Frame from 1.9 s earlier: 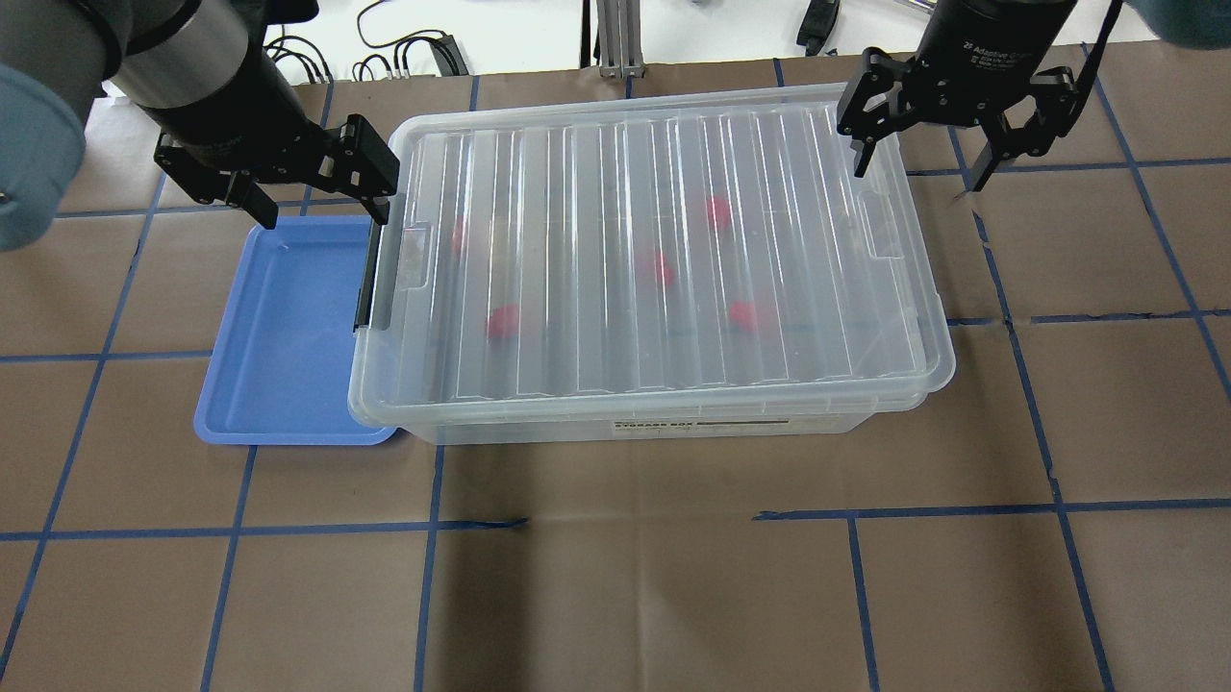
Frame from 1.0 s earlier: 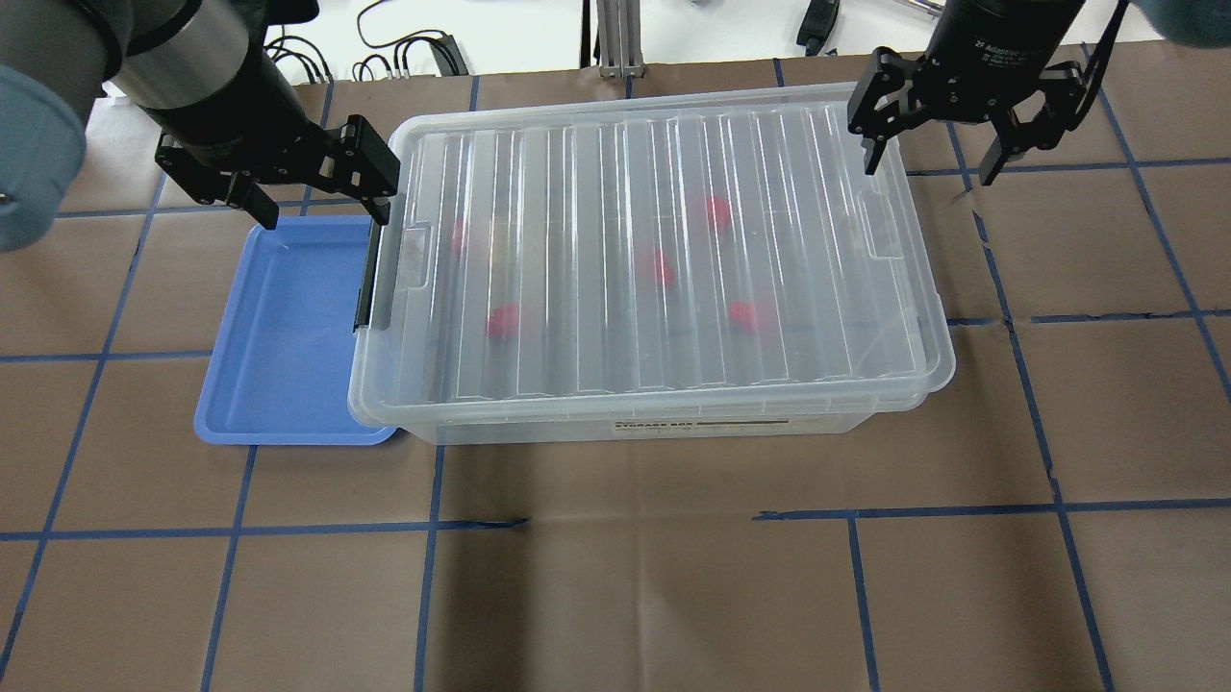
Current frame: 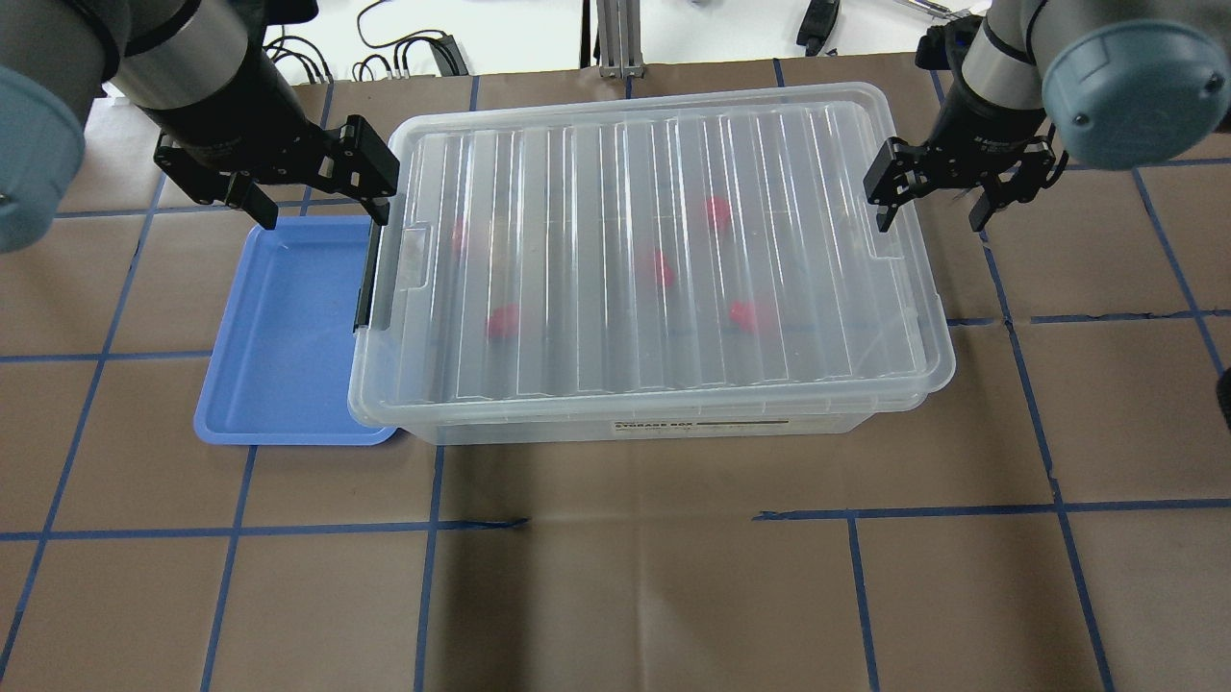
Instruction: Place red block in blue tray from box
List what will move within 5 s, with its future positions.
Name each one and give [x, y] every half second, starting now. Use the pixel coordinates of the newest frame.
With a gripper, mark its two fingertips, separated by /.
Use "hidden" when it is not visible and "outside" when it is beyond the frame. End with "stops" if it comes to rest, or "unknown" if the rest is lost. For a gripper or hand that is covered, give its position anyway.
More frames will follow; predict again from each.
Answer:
clear plastic box lid: [648, 246] [648, 246] [666, 246] [702, 246] [762, 246] [817, 244] [855, 242] stops
robot's left gripper: [280, 221]/[381, 216] [279, 221]/[381, 216] [279, 220]/[381, 216] [279, 220]/[381, 215] [279, 220]/[381, 215] [286, 220]/[385, 226] [318, 234]/[389, 280] [366, 238]/[379, 311] [425, 239]/[418, 308] [467, 269]/[464, 331] [499, 300]/[498, 359]
robot's right gripper: [885, 224]/[971, 224] [900, 237]/[983, 237] [908, 255]/[990, 253] [958, 257]/[1041, 251] [1027, 261]/[1113, 252] [1092, 268]/[1183, 256] [1139, 271]/outside [1118, 236]/[1222, 229] [1007, 210]/[1112, 218] [967, 193]/[1071, 213] [963, 193]/[1068, 212]

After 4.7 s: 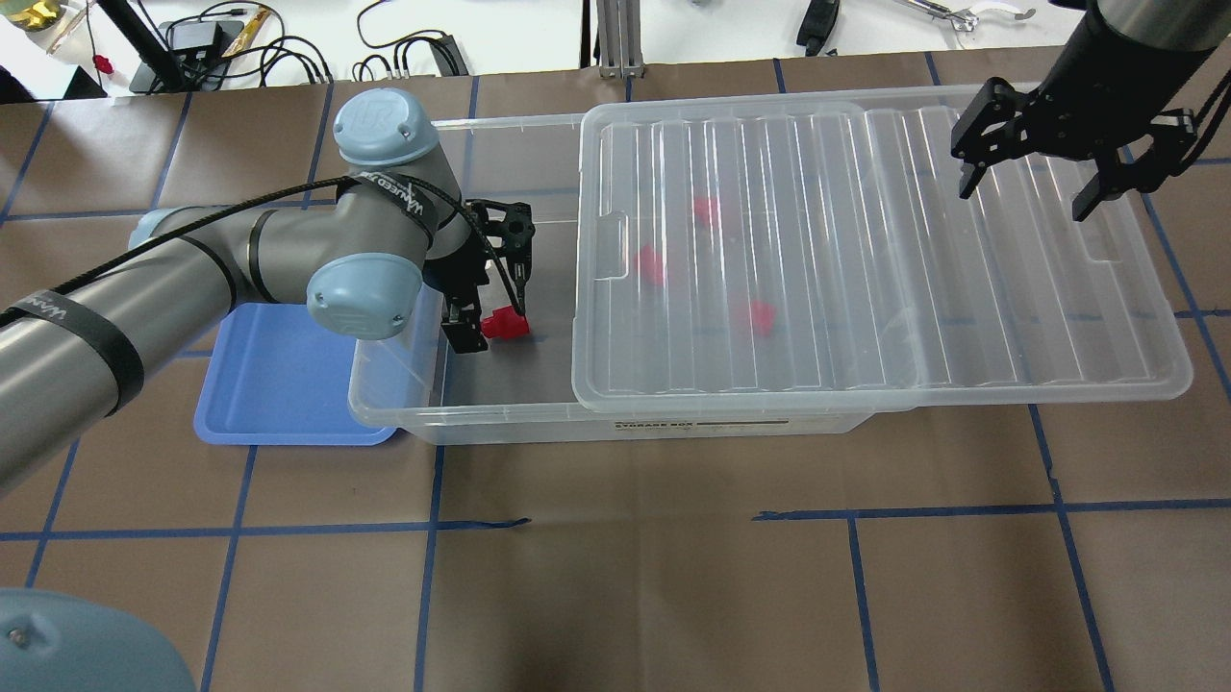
clear plastic box lid: [858, 242] [858, 242] [858, 242] [858, 242] [858, 242] [858, 242] [858, 242] [858, 242] [858, 242] [847, 242] [800, 242]
red block: [504, 323] [507, 328] [497, 315] [455, 266] [391, 223] [301, 237] [289, 284] [310, 325] [317, 333] stops
robot's left gripper: [480, 285]/[479, 345] [509, 306]/[508, 362] [510, 320]/[510, 350] [482, 275]/[483, 299] [392, 213]/[393, 239] [285, 229]/[284, 254] [287, 278]/[284, 301] [315, 321]/[313, 343] [320, 313]/[316, 348] [293, 272]/[288, 331] [253, 230]/[246, 298]
robot's right gripper: [966, 192]/[1071, 213] [946, 195]/[1052, 213] [903, 201]/[1009, 220] [869, 208]/[975, 225] [868, 209]/[973, 224] [876, 203]/[982, 218] [977, 191]/[1082, 200] [1196, 210]/outside outside [1183, 279]/outside [1103, 269]/[1186, 273]

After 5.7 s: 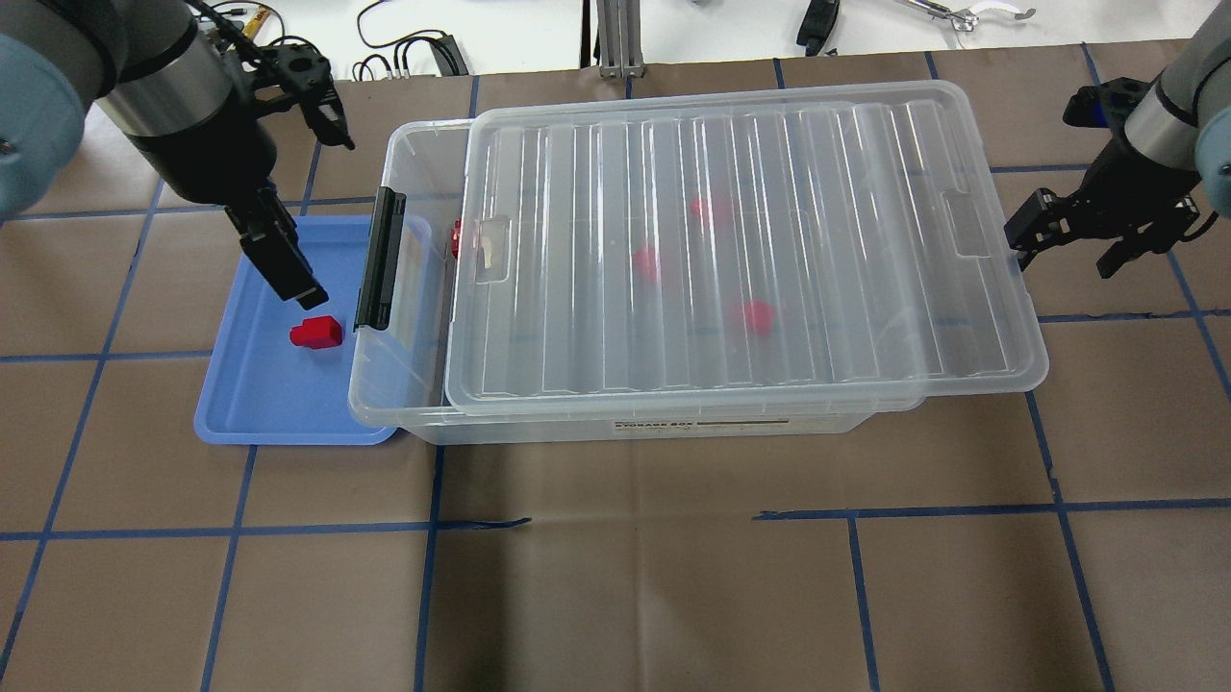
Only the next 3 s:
clear plastic box lid: [731, 242] [700, 244] [668, 245] [646, 246] stops
robot's left gripper: [285, 236]/[315, 301] [293, 257]/[380, 281] [285, 248]/[387, 244] [265, 262]/[370, 260] stops
robot's right gripper: [1016, 268]/[1099, 271] [959, 266]/[1041, 267] [932, 258]/[1014, 261] [951, 204]/[1041, 207] [900, 158]/[1004, 167] [883, 173]/[994, 180] [879, 182]/[990, 189]

